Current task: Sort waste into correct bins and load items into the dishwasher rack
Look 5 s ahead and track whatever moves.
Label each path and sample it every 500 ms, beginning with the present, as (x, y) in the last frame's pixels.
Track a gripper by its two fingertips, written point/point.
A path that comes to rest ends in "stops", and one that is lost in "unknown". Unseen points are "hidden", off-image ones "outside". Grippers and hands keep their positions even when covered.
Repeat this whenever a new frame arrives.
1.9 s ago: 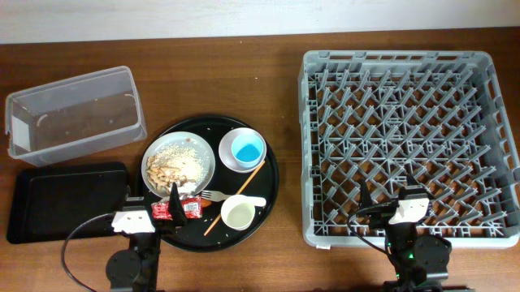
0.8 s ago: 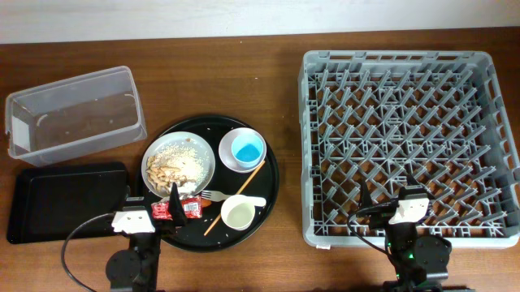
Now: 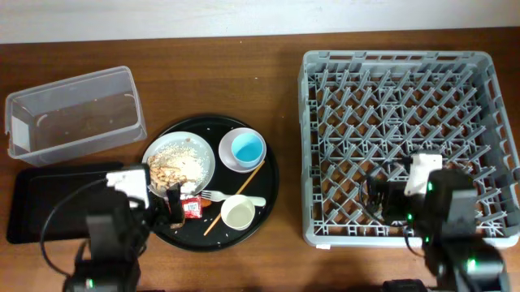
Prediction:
crumpled white tissue: (187, 189) hidden hidden hidden hidden hidden (113, 131) stops
red wrapper: (176, 209) (176, 209) (177, 210) (178, 211) (178, 211) (178, 211) (179, 211) (180, 213) (159, 189) (105, 124) hidden
robot's left gripper: (134, 191)/(177, 187) (163, 198)/(199, 192) (176, 191)/(185, 189) (174, 160)/(174, 160) (84, 102)/(84, 102) (114, 133)/(132, 125) (169, 223)/(197, 197) (173, 223)/(184, 211) (162, 170)/(162, 170) (90, 116)/(98, 107) (143, 125)/(153, 116)

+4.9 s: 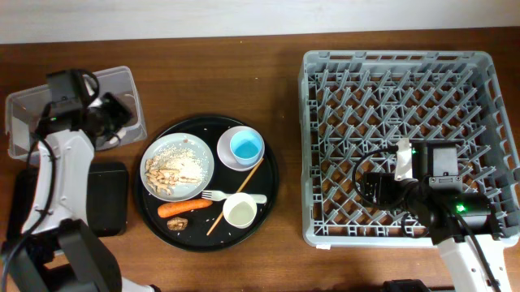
blue cup: (245, 147) (239, 136) (233, 125) (278, 136) (310, 146) (310, 146) (320, 150) (450, 149) (483, 191) (471, 197) (471, 197)
robot's left gripper: (116, 121)/(126, 111) (217, 136)/(236, 138) (226, 145)/(226, 145) (273, 126)/(273, 126) (303, 143)/(303, 143) (303, 143)/(303, 143) (299, 141)/(301, 142) (177, 157)/(182, 156) (172, 158)/(177, 157) (179, 164)/(192, 163) (219, 207)/(227, 208)
robot's right gripper: (362, 184)/(404, 186) (362, 185)/(404, 187) (362, 187)/(404, 189) (340, 171)/(364, 155) (312, 179)/(321, 144) (312, 167)/(319, 141) (313, 162)/(320, 146) (441, 159)/(465, 170) (472, 181)/(501, 204) (423, 153)/(452, 173) (407, 153)/(443, 168)

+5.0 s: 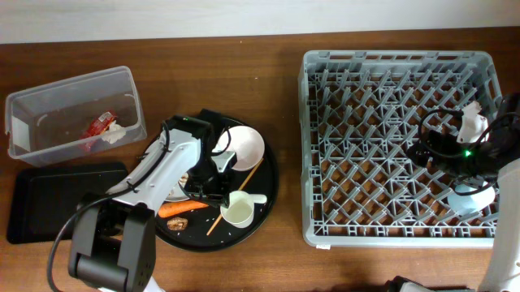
white cup: (237, 209) (259, 177) (282, 144) (321, 122) (387, 115) (473, 149) (461, 152) stops
pink bowl: (240, 148) (240, 148) (240, 148) (240, 148) (240, 148) (240, 148) (240, 148) (240, 148) (283, 119) (325, 91) (387, 71)
robot's left gripper: (219, 207)/(227, 208) (231, 137)/(231, 137) (282, 125)/(282, 125) (284, 126)/(284, 126) (194, 145)/(207, 142) (169, 149)/(184, 145) (169, 149)/(184, 145) (144, 159)/(162, 153) stops
robot's right gripper: (407, 153)/(443, 168) (400, 147)/(435, 160) (299, 143)/(314, 116) (295, 144)/(300, 126) (384, 128)/(406, 129) (464, 147)/(484, 160) (442, 134)/(472, 160) (257, 140)/(289, 124) (254, 148)/(266, 146) (265, 145)/(266, 145) (437, 67)/(438, 67)

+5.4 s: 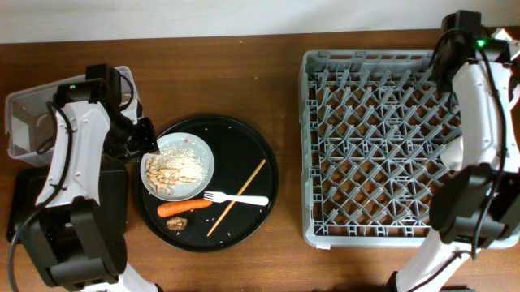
pink bowl: (504, 85) (470, 89) hidden hidden (427, 102) stops
white plastic fork: (236, 199) (236, 199) (236, 199) (236, 199) (236, 199) (236, 200) (235, 201) (234, 200) (237, 168) (288, 156) (317, 169)
robot's right gripper: (509, 98)/(509, 99) (470, 99)/(472, 100) (415, 115)/(452, 117) (363, 106)/(408, 110) (250, 201)/(272, 170) (236, 224)/(249, 194) (242, 215)/(249, 198) (244, 209)/(247, 204) (250, 202)/(251, 201) (321, 153)/(322, 153) (314, 174)/(328, 174)

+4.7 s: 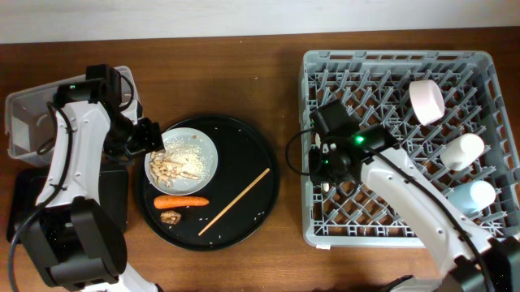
white plastic fork: (321, 162) (314, 173) stops
grey plate: (181, 161) (181, 161) (181, 161) (181, 161) (181, 161) (177, 163) (182, 152) (142, 162) (102, 172) (98, 174) (94, 177)
rice and food scraps: (177, 162) (177, 162) (177, 162) (177, 162) (177, 162) (174, 164) (177, 152) (139, 163) (101, 174) (95, 185) (89, 196)
robot's left gripper: (136, 162)/(164, 152) (136, 162)/(164, 152) (171, 146)/(199, 142) (208, 170)/(232, 173) (209, 171)/(228, 174) (211, 171)/(211, 171) (214, 161)/(214, 161) (196, 166)/(196, 166) (140, 154)/(140, 154) (122, 164)/(122, 164) (115, 160)/(115, 160)
robot's right gripper: (323, 172)/(324, 172) (306, 174)/(330, 174) (344, 148)/(377, 154) (386, 154)/(420, 164) stops

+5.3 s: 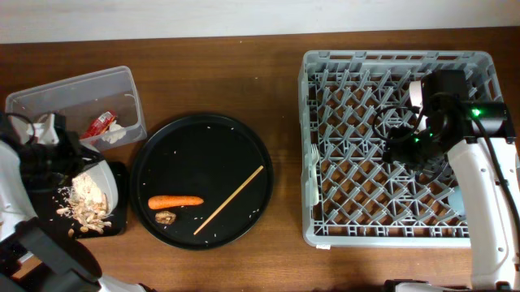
grey plate: (92, 178) (84, 172) (86, 167) (86, 164) (114, 153) (186, 148) (283, 88) (351, 72) (358, 100) (347, 106) (343, 104)
robot's left gripper: (105, 158)/(105, 158) (88, 155)/(88, 155) (82, 151)/(82, 151) (83, 151)/(83, 151) (84, 151)/(84, 151) (205, 151)/(205, 151) (288, 100)/(288, 100) (369, 73)/(369, 73) (360, 110)/(360, 110) (293, 101)/(312, 94) (155, 151)/(195, 140)
robot's right gripper: (387, 157)/(421, 167) (387, 157)/(421, 167) (387, 157)/(421, 167) (387, 157)/(421, 167) (387, 157)/(421, 168) (387, 158)/(421, 168) (439, 174)/(476, 195) (443, 174)/(478, 198) (442, 174)/(477, 198) (442, 174)/(477, 198) (436, 171)/(473, 196)

